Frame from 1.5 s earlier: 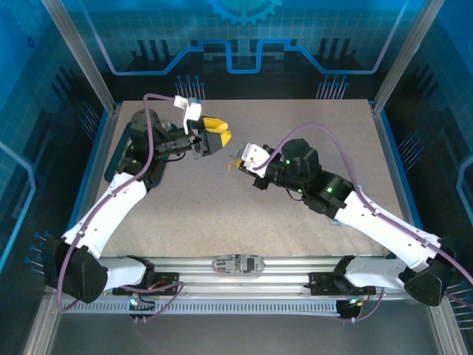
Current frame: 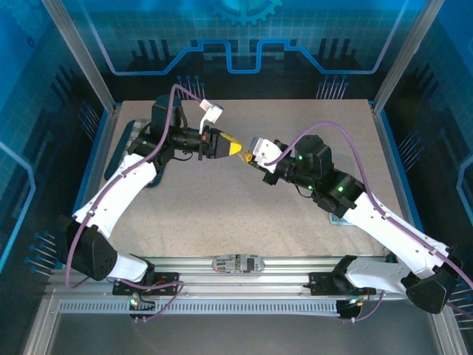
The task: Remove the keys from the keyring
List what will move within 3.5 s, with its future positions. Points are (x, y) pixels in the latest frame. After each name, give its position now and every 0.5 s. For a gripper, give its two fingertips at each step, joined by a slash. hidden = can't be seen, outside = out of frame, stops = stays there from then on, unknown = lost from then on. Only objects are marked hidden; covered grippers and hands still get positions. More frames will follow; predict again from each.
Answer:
keyring with yellow tag: (241, 155) (236, 153) (232, 151) (227, 149) (226, 164) (225, 178) stops
small metal key: (247, 154) (253, 157) (258, 159) (264, 162) (272, 170) (280, 178) stops
robot's left gripper: (241, 147)/(241, 148) (241, 143)/(241, 143) (236, 134)/(236, 134) (220, 146)/(220, 146) (206, 169)/(211, 168) (186, 168)/(209, 165) (167, 158)/(194, 155) (147, 175)/(173, 173)
robot's right gripper: (248, 154)/(248, 153) (249, 150)/(249, 150) (242, 160)/(242, 160) (265, 165)/(266, 165) (270, 174)/(270, 174) (280, 179)/(283, 179) (300, 148)/(326, 150) (309, 173)/(335, 170)

